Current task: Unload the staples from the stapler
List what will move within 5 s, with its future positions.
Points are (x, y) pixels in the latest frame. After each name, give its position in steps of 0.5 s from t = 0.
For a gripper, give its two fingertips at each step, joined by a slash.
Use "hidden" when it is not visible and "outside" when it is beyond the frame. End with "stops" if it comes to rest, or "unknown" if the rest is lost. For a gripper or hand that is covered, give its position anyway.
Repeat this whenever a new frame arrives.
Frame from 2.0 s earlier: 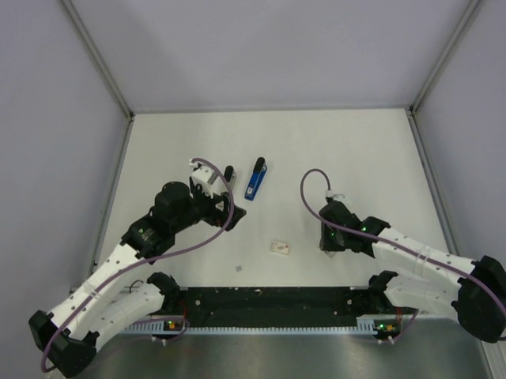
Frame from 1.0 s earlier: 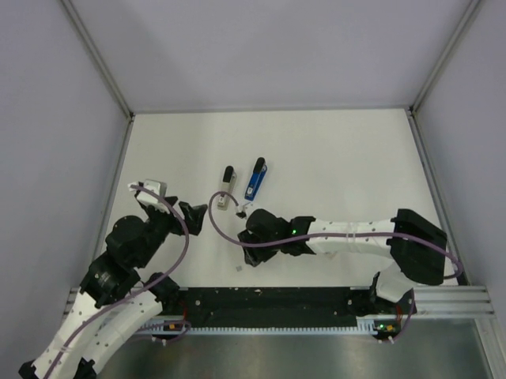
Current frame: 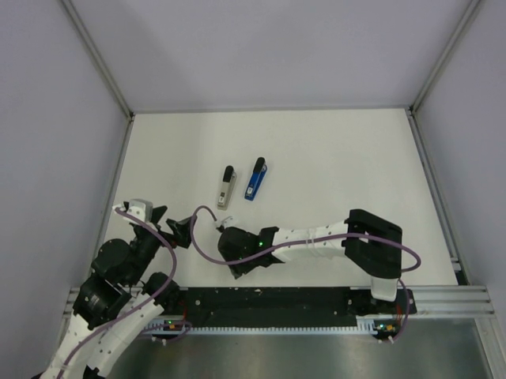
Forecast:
robot's left gripper: (167, 207)/(195, 215) (167, 207)/(195, 215) (167, 207)/(195, 215) (167, 207)/(195, 215) (173, 204)/(201, 213) (187, 200)/(214, 211) stops
robot's right gripper: (233, 272)/(244, 265) (233, 271)/(240, 267) (238, 268)/(240, 266) (255, 261)/(257, 260) (299, 246)/(303, 245) (315, 243)/(319, 243) (303, 249)/(312, 247) (303, 251)/(312, 249) (303, 251)/(310, 249) (306, 252)/(311, 251) (311, 248)/(314, 247)

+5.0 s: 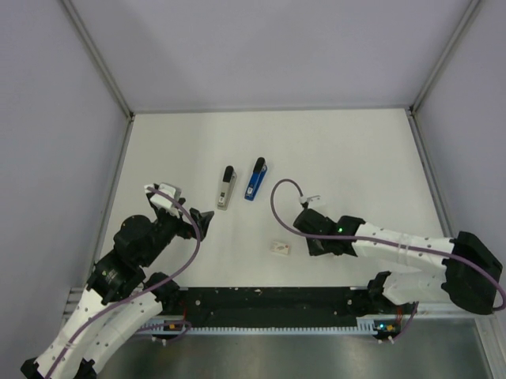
robot's left gripper: (185, 199)/(213, 211) (185, 199)/(213, 211) (186, 199)/(213, 211) (186, 199)/(213, 210) (186, 199)/(213, 210) (186, 199)/(213, 210) (207, 202)/(231, 217) (229, 216)/(250, 226) (242, 230)/(249, 232) (252, 234)/(255, 235) (261, 241)/(264, 242)
robot's right gripper: (312, 247)/(315, 246) (325, 245)/(328, 244) (326, 249)/(330, 248) (325, 246)/(329, 246) (323, 247)/(329, 246) (323, 247)/(331, 246) (325, 243)/(336, 243) (331, 244)/(341, 245) (338, 244)/(345, 245) (341, 247)/(347, 249) (337, 248)/(341, 249)

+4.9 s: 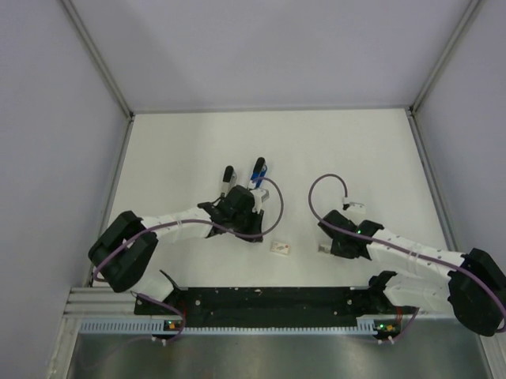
small staple strip: (321, 248) (318, 247) (312, 248) (308, 250) stops
white staple box sleeve: (280, 248) (281, 248) (287, 249) (291, 249) stops
small staple box tray: (326, 249) (322, 247) (316, 247) (312, 248) stops
robot's left gripper: (260, 239)/(262, 240) (268, 246)/(270, 247) (275, 249)/(278, 250) (280, 251)/(282, 251) stops
robot's right gripper: (338, 249)/(342, 250) (334, 246)/(338, 247) (327, 243)/(332, 244) (321, 242)/(326, 243) (328, 242)/(333, 243) (323, 242)/(330, 242) (317, 242)/(323, 241) (316, 242)/(320, 242) stops

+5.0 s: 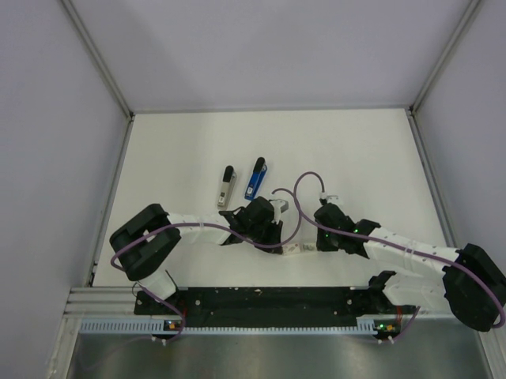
small staple strip: (307, 247) (307, 247) (306, 247) (303, 246) (303, 246) (304, 250) (304, 252) (304, 255) (304, 256) (306, 257) (311, 259)
white staple box sleeve: (292, 249) (292, 249) (292, 249) (292, 249) (292, 249) (293, 253) (292, 254) (291, 254) (287, 264) (287, 266) (292, 269)
small staple box tray: (311, 247) (311, 247) (310, 247) (306, 246) (305, 246) (307, 250) (307, 252) (308, 254) (308, 255) (310, 256) (315, 258)
robot's left gripper: (280, 251)/(282, 252) (280, 251)/(282, 252) (280, 251)/(282, 252) (280, 252)/(282, 253) (281, 252)/(283, 253) (282, 251)/(284, 253) (283, 252)/(285, 253) (282, 246)/(284, 247) (284, 244)/(286, 245) (274, 253)/(277, 254) (284, 270)/(287, 272)
robot's right gripper: (318, 244)/(318, 244) (317, 244)/(318, 244) (317, 245)/(318, 245) (313, 242)/(314, 242) (312, 243)/(313, 243) (314, 248)/(315, 248) (314, 247)/(315, 247) (315, 250)/(316, 250) (314, 251)/(315, 251) (316, 253)/(317, 253) (321, 256)/(323, 256)

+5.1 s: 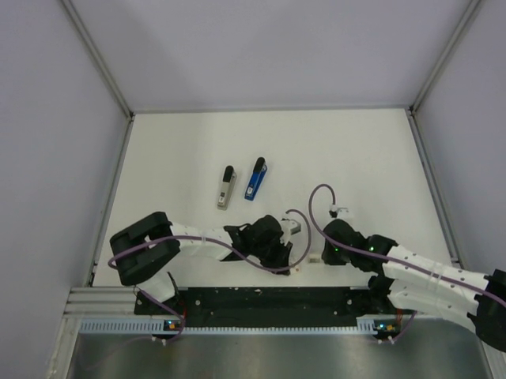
white staple box sleeve: (293, 269) hidden hidden (301, 253) stops
robot's left gripper: (287, 271)/(289, 273) (300, 269)/(303, 271) (303, 263)/(305, 265) (287, 257)/(290, 259) (280, 254)/(283, 256) (286, 255)/(289, 257) stops
robot's right gripper: (323, 256)/(324, 256) (330, 260)/(331, 260) (334, 258)/(336, 259) (330, 252)/(332, 252) (330, 251)/(331, 251) (329, 249)/(329, 249) (329, 249)/(329, 249) (327, 247)/(327, 247) stops

